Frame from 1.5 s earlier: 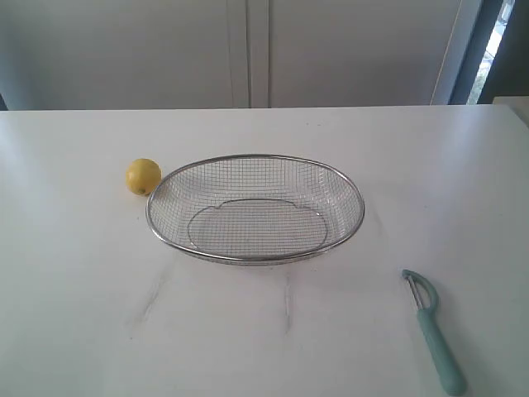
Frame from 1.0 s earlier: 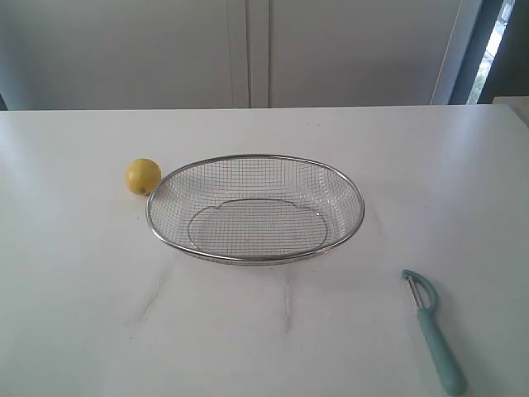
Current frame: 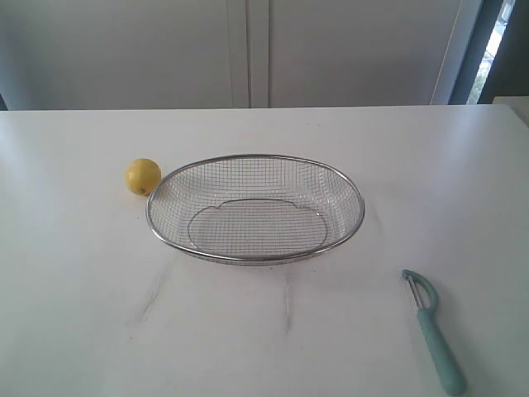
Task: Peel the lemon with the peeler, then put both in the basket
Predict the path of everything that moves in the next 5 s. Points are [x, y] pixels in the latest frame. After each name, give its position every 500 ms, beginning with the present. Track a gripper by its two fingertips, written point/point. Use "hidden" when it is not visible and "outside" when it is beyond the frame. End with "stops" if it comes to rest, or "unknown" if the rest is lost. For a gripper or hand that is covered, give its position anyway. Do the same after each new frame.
robot's right gripper: outside outside outside outside outside [473, 303]/[473, 303] [420, 312]/[456, 308] [412, 296]/[454, 293] [419, 330]/[461, 326] [422, 358]/[462, 354] [423, 360]/[455, 357]

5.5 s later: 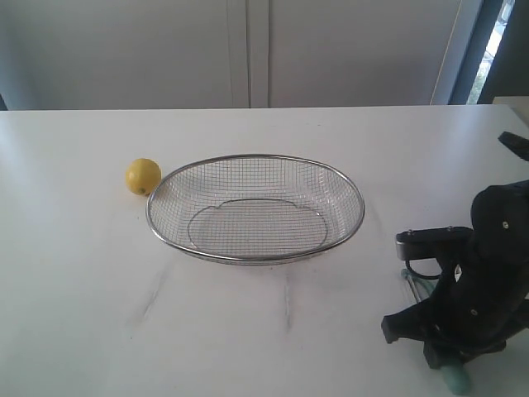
teal peeler: [436, 332] [435, 298] [418, 173] [398, 152] [389, 154] stops
robot's left gripper: outside outside outside outside outside outside outside outside outside outside [42, 153]/[46, 154]
robot's right gripper: [427, 364]/[451, 361] [425, 331]/[449, 329] [419, 216]/[444, 214] [381, 183]/[403, 179] [380, 182]/[402, 178] stops

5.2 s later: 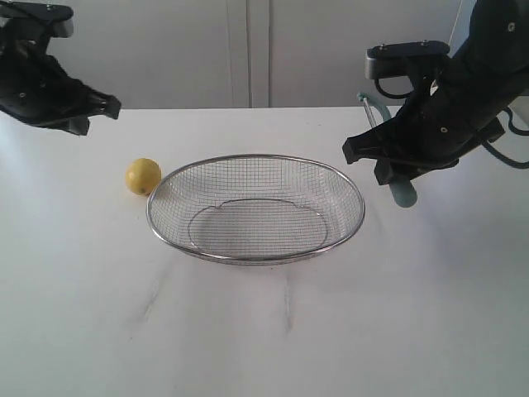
yellow lemon: [143, 177] [143, 177] [143, 177] [143, 177] [143, 177] [116, 151] [64, 140] [84, 177] [115, 184] [119, 160] [119, 158]
teal peeler: [388, 151] [388, 151] [388, 151] [388, 151] [388, 151] [388, 151] [388, 151] [388, 151] [384, 142] [377, 128] [343, 167]
robot's left gripper: [82, 128]/[85, 128] [108, 137]/[154, 131] [117, 160]/[168, 152] [120, 174]/[169, 166] [127, 186]/[168, 180] [105, 163]/[146, 160] [37, 142]/[88, 150] [67, 178]/[105, 225] [128, 146]/[158, 211] [122, 136]/[155, 197] [110, 119]/[145, 184]
robot's right gripper: [379, 179]/[401, 175] [379, 179]/[401, 175] [379, 179]/[401, 175] [379, 178]/[401, 175] [379, 178]/[401, 175] [379, 178]/[401, 175] [379, 178]/[401, 175] [379, 178]/[401, 175] [379, 178]/[401, 175] [367, 158]/[388, 155] [335, 206]/[354, 203]

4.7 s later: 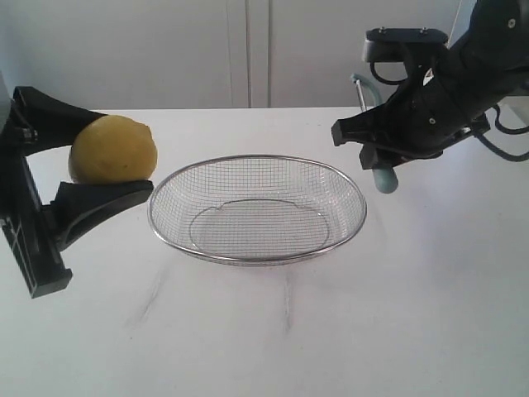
yellow lemon: [112, 151] [123, 162] [138, 169] [160, 169] [172, 173] [177, 185] [175, 187] [171, 185] [172, 185] [174, 186] [186, 194]
teal peeler: [375, 134] [322, 190] [276, 230] [243, 248] [220, 256] [212, 256] [213, 258] [222, 247] [241, 214] [273, 199] [283, 238]
robot's left gripper: [114, 126]/[149, 188] [119, 129]/[152, 192] [151, 138]/[179, 199] [173, 149]/[200, 206] [173, 148]/[200, 204] [181, 170]/[206, 221] [173, 169]/[200, 217] [173, 169]/[200, 217] [173, 169]/[200, 217] [176, 170]/[203, 219] [189, 177]/[213, 229]
robot's right gripper: [363, 161]/[385, 160] [306, 230]/[324, 228] [280, 256]/[296, 257] [230, 281]/[248, 279] [207, 284]/[226, 285] [200, 285]/[218, 288] [199, 289]/[218, 291] [206, 287]/[224, 288] [228, 247]/[245, 250] [266, 237]/[282, 236] [270, 267]/[289, 268]

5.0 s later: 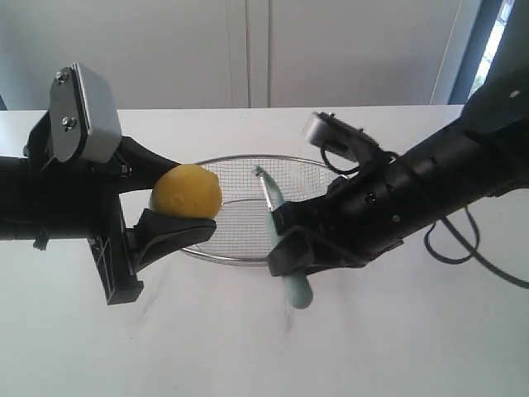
yellow lemon: [186, 194] [183, 192] [180, 190] [179, 189] [179, 190] [179, 193] [181, 194] [183, 196] [183, 190] [184, 185] [178, 179]
teal peeler: [283, 238] [259, 249] [234, 259] [220, 265] [222, 260] [238, 230] [264, 197] [327, 167] [303, 210] [237, 245] [210, 257]
robot's left gripper: [189, 177]/[213, 229] [182, 173]/[207, 223] [181, 173]/[207, 223] [181, 173]/[207, 222] [183, 178]/[208, 227] [181, 178]/[207, 226] [181, 178]/[207, 226] [186, 181]/[210, 230] [188, 181]/[212, 230] [188, 168]/[212, 220] [177, 162]/[205, 211]
robot's right gripper: [270, 267]/[289, 268] [209, 291]/[229, 294] [208, 295]/[227, 298] [208, 295]/[227, 298] [208, 295]/[227, 298] [220, 260]/[239, 264] [232, 239]/[251, 238] [336, 199]/[358, 194] [305, 249]/[324, 246] [225, 268]/[241, 273] [195, 286]/[212, 289]

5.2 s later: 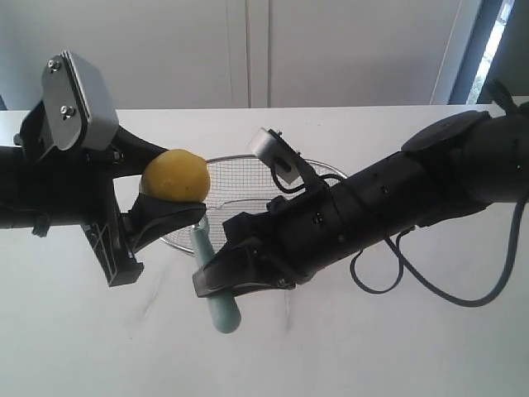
yellow lemon: [175, 177] [175, 177] [175, 177] [191, 189] [188, 187] [185, 184] [181, 184] stops
teal peeler: [206, 259] [232, 216] [278, 162] [370, 198] [300, 228] [230, 258] [214, 261] [215, 258] [222, 243] [231, 224] [232, 199]
robot's left gripper: [177, 162]/[204, 211] [177, 162]/[204, 211] [177, 162]/[204, 211] [196, 172]/[218, 226] [197, 172]/[218, 227] [189, 168]/[213, 220] [181, 164]/[208, 214] [181, 171]/[207, 219] stops
robot's right gripper: [195, 286]/[212, 289] [218, 241]/[233, 246] [261, 202]/[277, 204] [365, 230]/[386, 226] [265, 268]/[283, 271] [208, 292]/[226, 295] [201, 290]/[219, 295] [202, 287]/[220, 291] [209, 278]/[227, 283] [217, 258]/[235, 261] [221, 227]/[240, 228]

